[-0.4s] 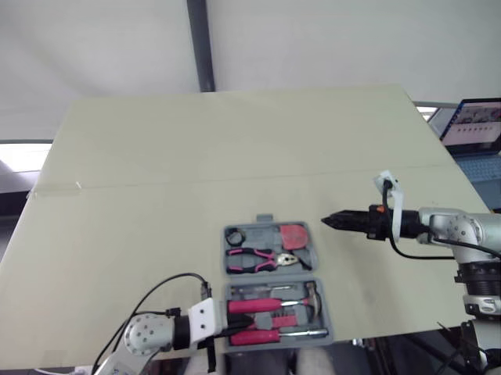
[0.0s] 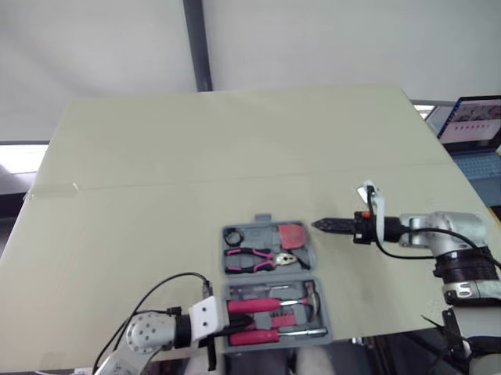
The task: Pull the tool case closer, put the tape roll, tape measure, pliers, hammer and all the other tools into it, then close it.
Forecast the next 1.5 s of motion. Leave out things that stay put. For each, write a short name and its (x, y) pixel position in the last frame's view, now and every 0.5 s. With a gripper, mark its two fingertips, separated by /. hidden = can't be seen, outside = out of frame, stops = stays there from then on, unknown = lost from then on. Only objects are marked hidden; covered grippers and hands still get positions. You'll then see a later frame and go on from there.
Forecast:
grey tool case: (274, 284) (272, 285) (269, 283) (274, 299)
left gripper: (254, 319)/(254, 322) (252, 320)/(252, 323) (251, 319)/(251, 322) (219, 325)/(219, 328)
right gripper: (312, 223)/(313, 226) (293, 227)/(297, 230) (289, 222)/(292, 225) (308, 277)/(306, 261)

